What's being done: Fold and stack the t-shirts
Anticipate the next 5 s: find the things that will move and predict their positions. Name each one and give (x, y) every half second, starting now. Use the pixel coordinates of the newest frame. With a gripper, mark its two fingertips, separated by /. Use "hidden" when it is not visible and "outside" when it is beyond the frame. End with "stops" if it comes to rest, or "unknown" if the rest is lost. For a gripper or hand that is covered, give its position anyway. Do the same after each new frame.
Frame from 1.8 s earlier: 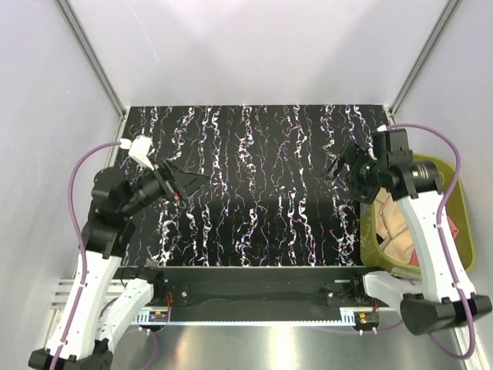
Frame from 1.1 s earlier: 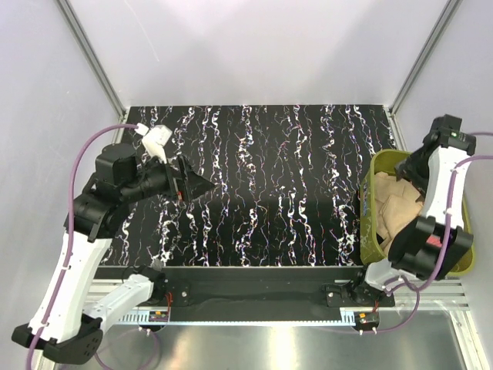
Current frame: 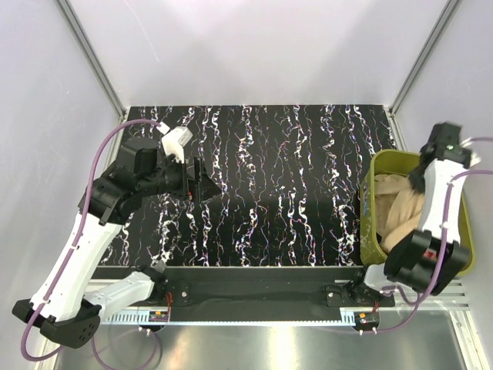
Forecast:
tan t-shirt: (404, 211) (372, 138) (313, 129) (232, 214) (232, 214) (232, 213) (233, 210) (235, 208) (236, 208) (230, 189) (218, 192)
robot's left gripper: (200, 184)/(221, 190) (199, 185)/(222, 188) (182, 176)/(207, 174) (194, 193)/(215, 188) (204, 204)/(223, 201) (214, 216)/(224, 214) (213, 193)/(213, 193) (182, 204)/(201, 197) (192, 205)/(194, 205) (174, 144)/(174, 144) (99, 129)/(99, 129)
robot's right gripper: (417, 191)/(417, 191) (469, 52)/(469, 52) (301, 91)/(301, 91) (281, 197)/(292, 205) (259, 219)/(272, 222) (261, 219)/(268, 220) (268, 206)/(268, 206) (275, 200)/(275, 200) (276, 201)/(276, 201) (285, 176)/(285, 176) (326, 159)/(326, 159)

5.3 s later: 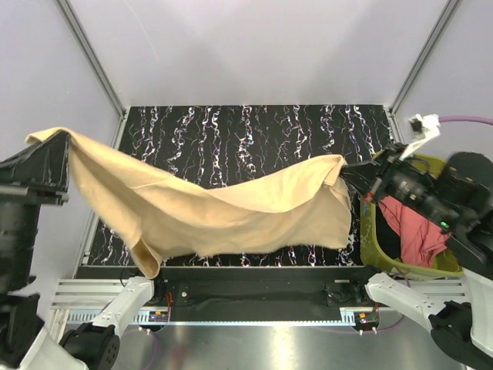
tan t-shirt: (210, 212) (232, 194) (248, 175) (246, 177) (246, 177) (246, 178) (243, 182) (237, 191) (237, 190) (237, 187) (236, 184)
robot's left gripper: (65, 124)/(65, 124) (165, 91)/(165, 91) (184, 115)/(184, 115) (184, 133)/(199, 127) (183, 200)/(196, 193) (187, 213)/(199, 205) (176, 227)/(185, 215) (165, 234)/(177, 220) (174, 215)/(184, 203) (166, 197)/(177, 186) (160, 237)/(170, 227)
robot's right gripper: (336, 166)/(336, 166) (323, 152)/(323, 152) (323, 148)/(323, 148) (326, 135)/(336, 138) (302, 170)/(318, 173) (302, 192)/(314, 196) (295, 195)/(303, 197) (293, 202)/(304, 205) (295, 199)/(307, 202) (287, 178)/(299, 181) (296, 181)/(315, 185)

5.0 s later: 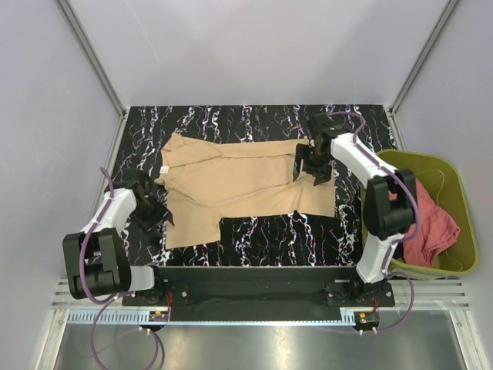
tan t-shirt: (236, 184) (236, 184) (236, 184) (239, 182) (243, 180) (243, 180) (243, 180) (243, 179) (236, 154) (228, 141) (206, 200)
robot's left gripper: (161, 235)/(171, 225) (159, 249)/(168, 239) (162, 250)/(172, 242) (168, 244)/(168, 244) (153, 199)/(153, 199) (156, 204)/(156, 204) (158, 200)/(158, 200) (158, 196)/(158, 196) (143, 139)/(143, 139) (45, 53)/(45, 53) (24, 60)/(24, 60)
robot's right gripper: (295, 181)/(314, 185) (300, 194)/(319, 198) (298, 194)/(317, 199) (301, 199)/(319, 204) (318, 212)/(325, 217) (326, 218)/(335, 224) (325, 218)/(331, 222) (328, 215)/(328, 215) (336, 146)/(336, 146) (398, 111)/(398, 111) (401, 135)/(401, 135)

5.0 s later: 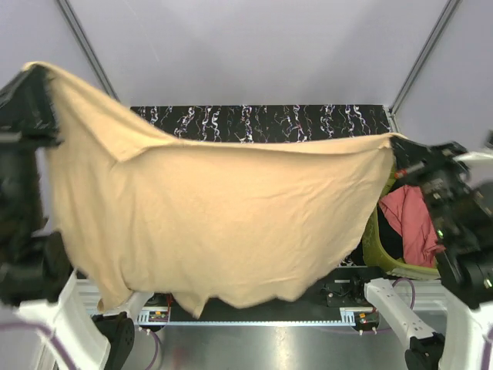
tan t-shirt: (204, 204) (245, 200) (243, 181) (243, 182) (243, 184) stops
robot's left gripper: (38, 57)/(38, 57) (154, 97)/(154, 97) (173, 113)/(173, 113) (178, 123)/(178, 123) (175, 126)/(175, 126) (176, 142)/(176, 142) (173, 147)/(173, 147) (173, 151)/(173, 151) (175, 154)/(175, 154) stops
robot's right gripper: (395, 134)/(395, 134) (338, 128)/(338, 128) (331, 127)/(331, 127) (328, 123)/(328, 123) (332, 135)/(332, 135) (329, 143)/(329, 143) (331, 150)/(331, 150) (332, 156)/(332, 156) (327, 153)/(339, 158) (249, 153)/(260, 159) (213, 167)/(220, 173)

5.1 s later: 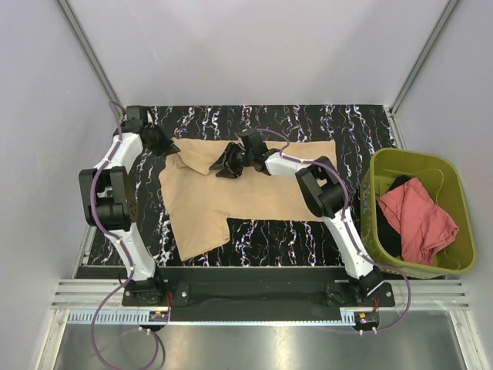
robot's left gripper: (178, 150)/(178, 150) (180, 144)/(180, 144) (180, 142)/(180, 142) (181, 146)/(181, 146) (180, 155)/(180, 155) (182, 170)/(182, 170) (179, 178)/(180, 178) (155, 169)/(169, 158) (162, 151)/(176, 143) (166, 149)/(178, 142) (171, 146)/(171, 146)
robot's right gripper: (211, 169)/(217, 175) (210, 166)/(213, 170) (207, 168)/(211, 171) (208, 170)/(208, 170) (210, 174)/(210, 174) (216, 176)/(216, 176) (219, 178)/(220, 178) (228, 183)/(235, 188) (262, 165)/(270, 170) (275, 168)/(283, 173) (290, 157)/(294, 160)

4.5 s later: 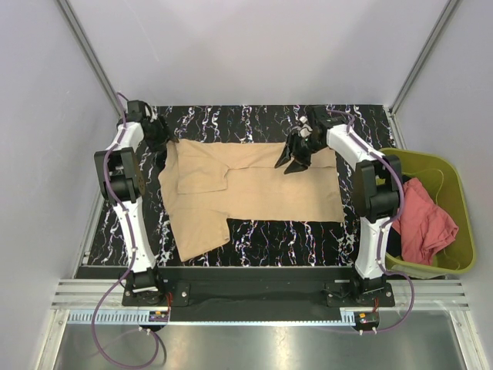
tan t-shirt: (243, 188) (238, 187) (233, 185) (232, 183) (232, 183) (235, 181) stops
robot's left gripper: (166, 149)/(178, 141) (171, 146)/(171, 146) (161, 146)/(161, 146) (151, 147)/(158, 141) (159, 147)/(163, 143) (174, 166)/(181, 160) (184, 176)/(190, 171) (178, 187)/(185, 182) (163, 223)/(170, 215) (170, 248)/(178, 238) (179, 246)/(180, 245)
robot's right gripper: (277, 167)/(285, 172) (291, 156)/(295, 158) (307, 146)/(309, 147) (309, 134)/(312, 136) (309, 135)/(311, 136) (315, 134)/(319, 136) (317, 133)/(321, 135) (321, 153)/(321, 153) (316, 147)/(326, 151) (304, 182)/(317, 186) (306, 195)/(319, 200)

